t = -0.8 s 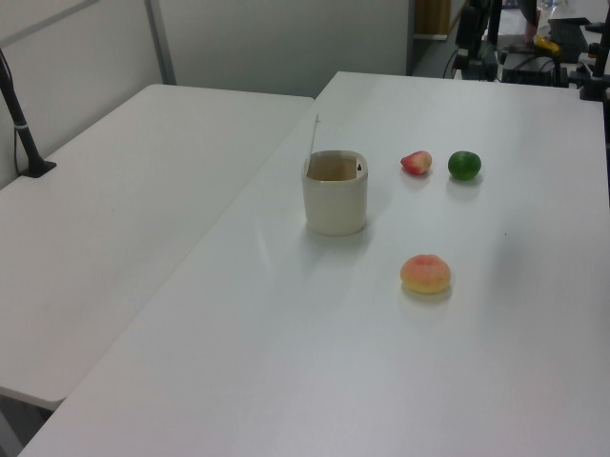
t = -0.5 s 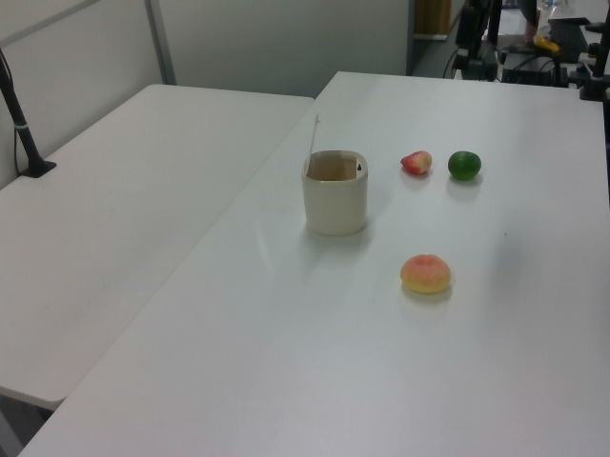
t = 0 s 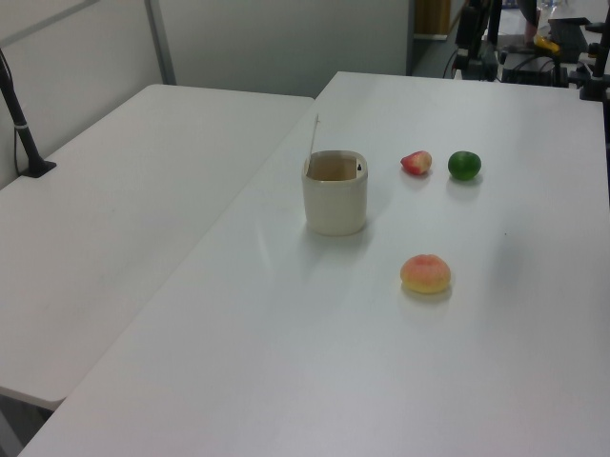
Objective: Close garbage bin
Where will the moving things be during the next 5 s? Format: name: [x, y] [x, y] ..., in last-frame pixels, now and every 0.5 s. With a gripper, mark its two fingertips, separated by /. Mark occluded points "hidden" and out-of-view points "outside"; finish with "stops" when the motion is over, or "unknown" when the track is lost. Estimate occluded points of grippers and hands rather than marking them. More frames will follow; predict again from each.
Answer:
gripper: [471, 57]/[460, 69] [467, 61]/[459, 71] [462, 70]/[461, 71] [455, 72]/[455, 72] [431, 71]/[431, 71] [393, 68]/[393, 68] [347, 77]/[347, 77] [314, 91]/[314, 91] [300, 113]/[300, 113] [301, 119]/[301, 119] [316, 130]/[316, 131]

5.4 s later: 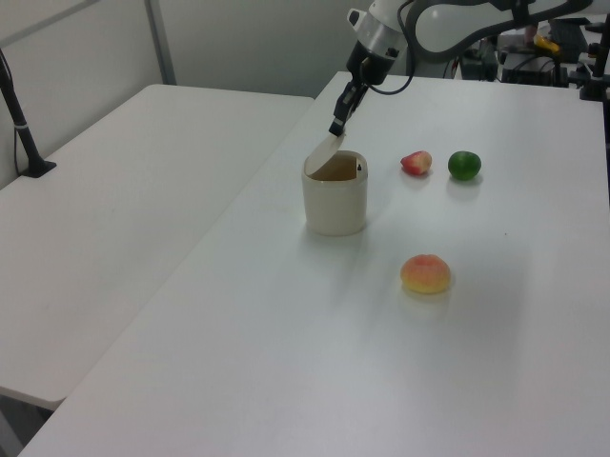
cream garbage bin lid: [324, 152] [331, 160] [334, 165] stops
gripper: [334, 133]/[334, 133] [348, 145]/[348, 145] [355, 156]/[355, 156] [359, 162]/[359, 162] [359, 163]/[359, 163] [359, 162]/[359, 163] [364, 139]/[363, 139] [413, 92]/[407, 100] [470, 53]/[461, 65] [492, 48]/[484, 60] [473, 57]/[464, 70]

